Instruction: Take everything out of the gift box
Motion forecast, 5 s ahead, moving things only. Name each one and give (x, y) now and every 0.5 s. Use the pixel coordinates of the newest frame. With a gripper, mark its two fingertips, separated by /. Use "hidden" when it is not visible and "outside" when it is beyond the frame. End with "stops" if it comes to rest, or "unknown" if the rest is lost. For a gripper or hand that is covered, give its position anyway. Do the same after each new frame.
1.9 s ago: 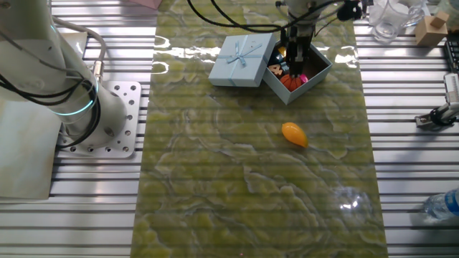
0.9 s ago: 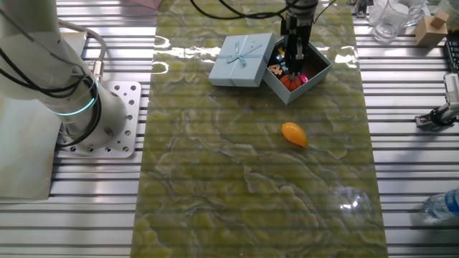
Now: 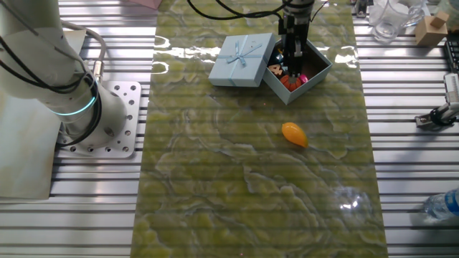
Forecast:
small orange basketball: (291, 83) (291, 83) (291, 83) (291, 83) (291, 84) (291, 85) (291, 85) (291, 84) (289, 80) (290, 73) (290, 70)
gripper: (287, 67)/(292, 81) (287, 69)/(292, 82) (288, 72)/(293, 85) (288, 73)/(293, 87) (289, 75)/(294, 88) (288, 77)/(293, 91) (287, 78)/(292, 92) (288, 79)/(291, 90) (287, 77)/(290, 88) (288, 66)/(292, 79) (289, 61)/(293, 74)

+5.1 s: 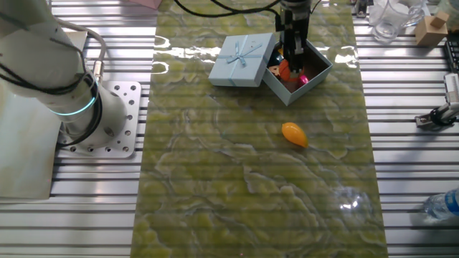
small orange basketball: (290, 70) (283, 78) (277, 88) (277, 95) (276, 98) (276, 102) (274, 106) (276, 109) stops
gripper: (289, 62)/(293, 76) (282, 69)/(287, 83) (275, 79)/(280, 94) (276, 86)/(281, 103) (274, 89)/(279, 106) (275, 95)/(279, 112) (273, 99)/(277, 115) stops

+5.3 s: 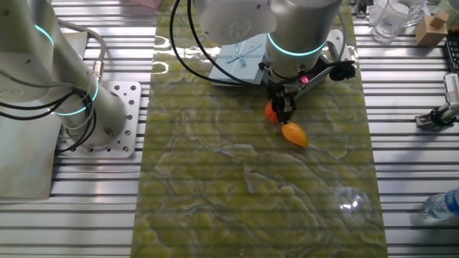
gripper: (274, 99)/(279, 119) (274, 100)/(280, 119) (276, 93)/(282, 113) (275, 86)/(281, 106) (283, 74)/(288, 94) (290, 64)/(294, 84) (296, 54)/(298, 74) (296, 54)/(296, 67) (293, 60)/(294, 72) stops

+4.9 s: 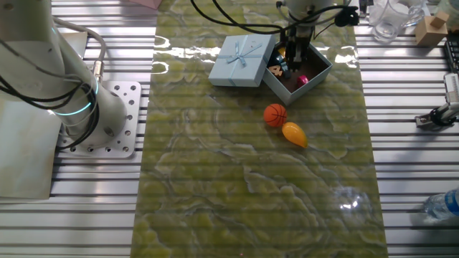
light blue letter piece: (285, 67) (285, 67) (285, 67) (285, 67) (286, 67) (287, 67) (290, 66) (294, 66) (297, 70) (300, 76) (303, 84)
gripper: (291, 57)/(291, 69) (288, 63)/(288, 75) (288, 66)/(288, 72) (288, 66)/(288, 72) (288, 66)/(288, 73) (288, 68)/(288, 70) (290, 68)/(290, 70) (293, 65)/(293, 67) (292, 66)/(293, 68) (293, 72)/(294, 75) (298, 85)/(298, 87)

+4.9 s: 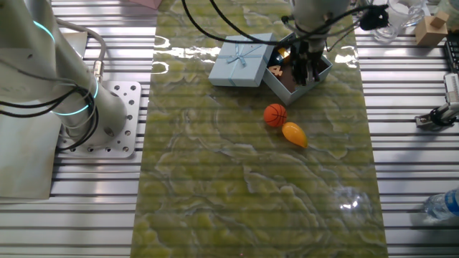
light blue letter piece: (303, 81) (306, 96) (307, 106) (307, 107) (306, 110) (300, 117) stops
gripper: (297, 83)/(298, 85) (300, 94)/(301, 96) (301, 104)/(302, 106) (302, 104)/(303, 106) (302, 106)/(303, 108) (301, 104)/(303, 110) (300, 87)/(303, 94) (298, 74)/(300, 81) (293, 63)/(294, 70) (289, 62)/(290, 68) (287, 61)/(289, 73)

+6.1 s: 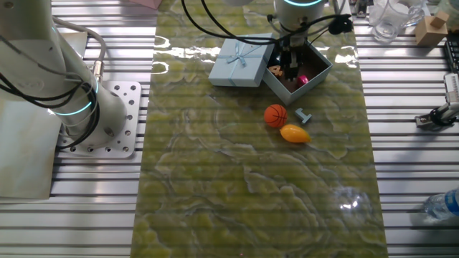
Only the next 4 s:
gripper: (286, 60)/(288, 77) (285, 60)/(288, 77) (285, 60)/(288, 77) (290, 54)/(293, 72) (293, 57)/(294, 64) (294, 55)/(294, 62) (291, 49)/(293, 62) stops

